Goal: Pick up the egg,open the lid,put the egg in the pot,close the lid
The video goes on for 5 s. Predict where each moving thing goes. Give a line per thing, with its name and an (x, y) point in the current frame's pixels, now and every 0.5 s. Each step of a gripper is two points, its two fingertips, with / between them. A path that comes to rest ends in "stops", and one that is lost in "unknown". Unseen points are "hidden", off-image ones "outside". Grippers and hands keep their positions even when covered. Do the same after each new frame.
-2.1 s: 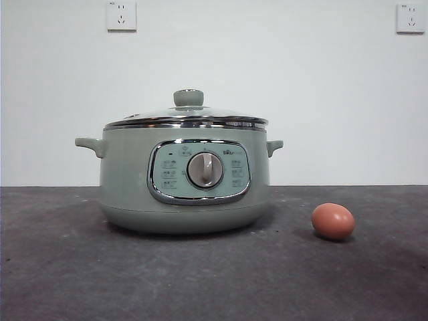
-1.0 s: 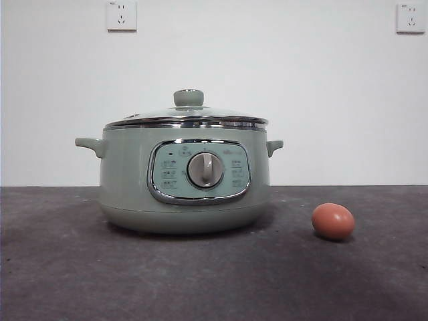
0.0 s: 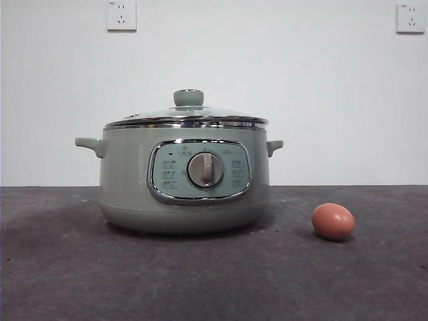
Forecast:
glass pot lid with green knob: (187, 115) (187, 115) (187, 115) (187, 115) (187, 115) (187, 115) (186, 109) (156, 60) (112, 1) hidden hidden
left gripper: outside outside outside (148, 51)/(186, 26) (170, 101)/(207, 87) (174, 108)/(206, 99) (177, 98)/(202, 93) (175, 84)/(200, 80) outside outside outside
right gripper: outside outside outside outside outside outside outside outside (337, 123)/(395, 146) (313, 192)/(363, 200) (318, 217)/(355, 216)

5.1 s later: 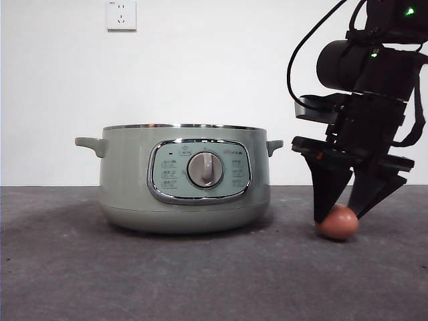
brown egg: (337, 222) (313, 76) (216, 69) hidden hidden hidden hidden hidden hidden hidden hidden
glass pot lid with green knob: hidden hidden hidden hidden hidden hidden hidden (156, 77) (178, 103) (185, 109) (187, 115)
left gripper: outside outside outside outside outside outside outside (149, 60)/(177, 54) (170, 88)/(195, 83) (177, 95)/(201, 91) (180, 104)/(204, 99)
right gripper: (318, 223)/(353, 219) (298, 73)/(331, 73) (198, 85)/(225, 91) (181, 165)/(212, 168) (175, 148)/(215, 151) outside outside outside outside outside outside

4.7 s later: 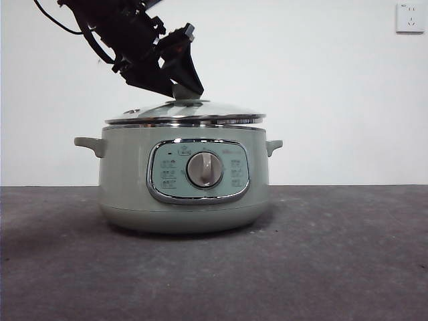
left gripper: (178, 98)/(202, 94) (181, 106)/(205, 101) (179, 106)/(204, 101) (178, 106)/(203, 101) (176, 106)/(201, 100) (176, 107)/(201, 103) (177, 95)/(206, 86) outside outside outside outside

